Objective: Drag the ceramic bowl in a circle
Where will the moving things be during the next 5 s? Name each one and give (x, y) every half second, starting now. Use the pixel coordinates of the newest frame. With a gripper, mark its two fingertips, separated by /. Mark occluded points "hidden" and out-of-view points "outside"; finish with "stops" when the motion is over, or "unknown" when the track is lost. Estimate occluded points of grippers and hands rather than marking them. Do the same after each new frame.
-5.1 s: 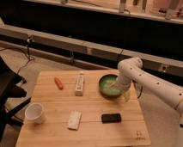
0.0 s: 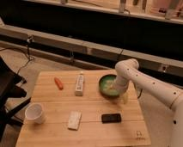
green ceramic bowl: (111, 86) (111, 86) (111, 86) (111, 86) (111, 86) (111, 86) (110, 87) (109, 87) (107, 88) (106, 89) (105, 89)
robot's right gripper: (124, 105)/(109, 93) (124, 105)/(109, 94) (124, 105)/(109, 94) (123, 105)/(108, 94) (123, 105)/(108, 94) (123, 105)/(108, 94) (123, 104)/(109, 92) (122, 103)/(111, 93) (117, 100)/(113, 97) (116, 99)/(115, 98) (116, 98)/(115, 98)

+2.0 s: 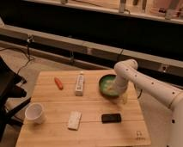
green ceramic bowl: (111, 86) (111, 86) (110, 87) (109, 87) (107, 88) (106, 89) (105, 89) stops
robot's right gripper: (123, 105)/(108, 94) (123, 105)/(108, 94) (123, 104)/(109, 92) (122, 103)/(111, 93) (117, 100)/(113, 97) (116, 99)/(115, 98) (116, 98)/(115, 98) (116, 98)/(115, 97) (117, 97)/(116, 97) stops

